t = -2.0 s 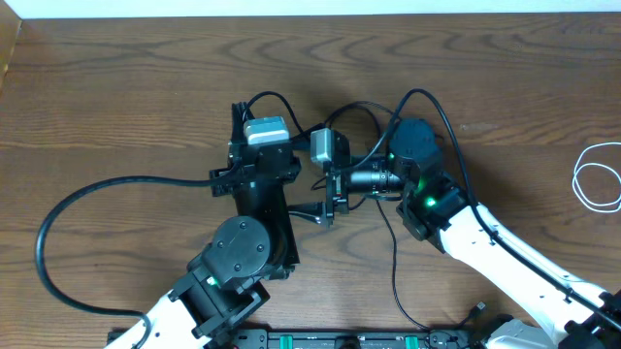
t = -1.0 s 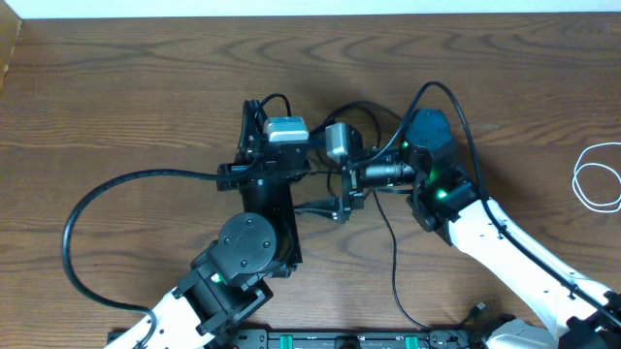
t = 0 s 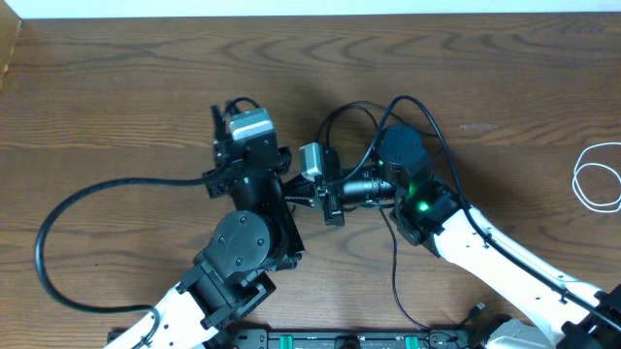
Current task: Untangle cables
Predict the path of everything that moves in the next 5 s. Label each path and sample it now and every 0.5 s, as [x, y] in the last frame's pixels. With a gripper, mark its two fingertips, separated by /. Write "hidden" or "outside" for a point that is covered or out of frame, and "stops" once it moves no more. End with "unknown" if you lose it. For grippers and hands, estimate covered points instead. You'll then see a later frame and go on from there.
short black cable: [278, 150] [283, 111] [391, 63] [479, 68] [563, 85] [567, 99] [572, 112] [576, 126] stops
robot's left gripper: [217, 107]/[230, 104] [194, 115]/[257, 98] [251, 121]/[315, 121] [260, 131]/[316, 139] [307, 139]/[356, 157] [338, 148]/[383, 173] [345, 152]/[389, 178] [361, 167]/[400, 199] [326, 162]/[368, 186] [289, 155]/[332, 169] [256, 153]/[299, 158]
robot's right gripper: [271, 196]/[271, 196] [304, 132]/[304, 132] [407, 48]/[407, 48] [528, 28]/[528, 28] [567, 62]/[567, 62] outside outside [590, 98]/[619, 113] [489, 100]/[515, 104] [412, 117]/[441, 112] [372, 140]/[407, 122]

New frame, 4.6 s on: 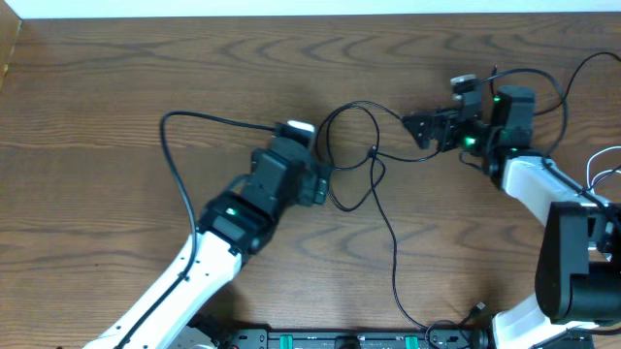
long black cable: [380, 182] [380, 182] [380, 182] [380, 182] [380, 182] [387, 175] [390, 169] [393, 116] [389, 116] [386, 113] [391, 95]
robot's left gripper: [281, 154]/[324, 165] [252, 152]/[295, 156] [249, 158]/[291, 161] [234, 155]/[277, 155] [233, 157]/[276, 157] [233, 158]/[276, 158] [233, 160]/[275, 160] [234, 160]/[277, 160] [235, 160]/[277, 160] [248, 153]/[289, 154] [261, 139]/[301, 143]
robot's right gripper: [403, 120]/[433, 113] [363, 152]/[398, 133] [346, 182]/[372, 149] [317, 203]/[335, 165] [317, 194]/[340, 159] [337, 179]/[348, 165] [340, 158]/[340, 158] [351, 58]/[351, 58] [372, 80]/[372, 80] [372, 70]/[372, 70] outside

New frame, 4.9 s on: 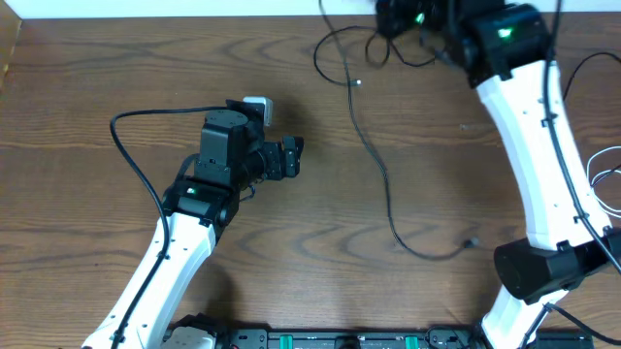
long black cable: [386, 101] [409, 73] [424, 61] [427, 67] [429, 67] [429, 67] [429, 67] [429, 67] [429, 67] [429, 65] [427, 56]
robot's left gripper: [261, 137]/[301, 141] [261, 139]/[301, 143] [261, 139]/[301, 142] [261, 140]/[301, 143] [261, 142]/[301, 145] [260, 143]/[300, 146] [239, 149]/[281, 149] [213, 150]/[256, 144] [197, 151]/[239, 141] stops
robot's right gripper: outside outside outside [438, 32]/[482, 22] [409, 54]/[453, 41] [354, 109]/[390, 89] [344, 145]/[386, 134] [324, 171]/[369, 169] [330, 184]/[373, 189] [340, 169]/[381, 181] [373, 116]/[402, 123]

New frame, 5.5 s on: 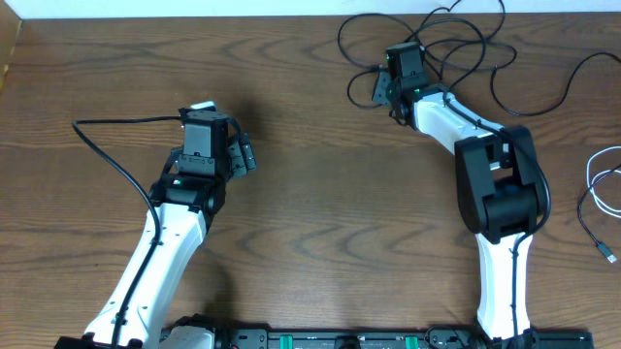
robot's left gripper: [197, 151]/[239, 141] [197, 151]/[239, 141] [197, 151]/[239, 141] [197, 151]/[239, 141] [197, 151]/[239, 141] [197, 151]/[239, 141] [196, 157]/[239, 148] [194, 175]/[236, 165] [194, 191]/[231, 178] [190, 205]/[227, 193] [183, 200]/[223, 191]
robot's right gripper: [382, 88]/[399, 92] [373, 76]/[403, 82] [388, 81]/[430, 83] [412, 7]/[466, 10] [411, 15]/[464, 17] stops

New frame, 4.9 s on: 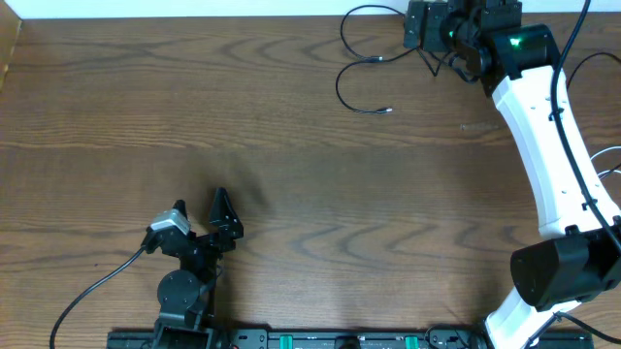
robot's right gripper: [408, 19]/[461, 21] [408, 19]/[461, 21] [408, 19]/[461, 21] [408, 19]/[461, 21] [408, 19]/[461, 21] [408, 19]/[461, 21] [408, 19]/[461, 21] [408, 19]/[461, 21] [404, 21]/[457, 22] [389, 24]/[444, 23] [377, 44]/[428, 50]

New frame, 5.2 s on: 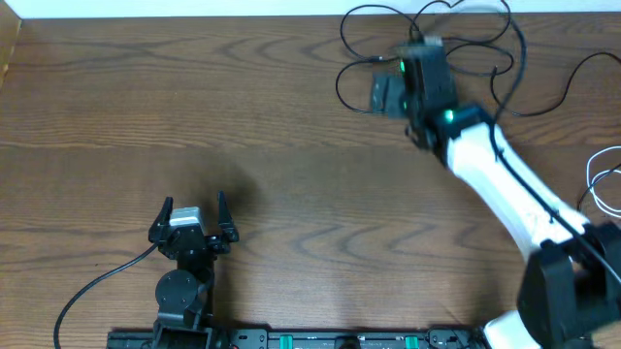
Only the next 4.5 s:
robot's right gripper: [379, 88]/[426, 95] [401, 161]/[444, 172] [419, 204]/[461, 215] [443, 209]/[485, 221] [459, 198]/[510, 201] [468, 195]/[523, 195] stops

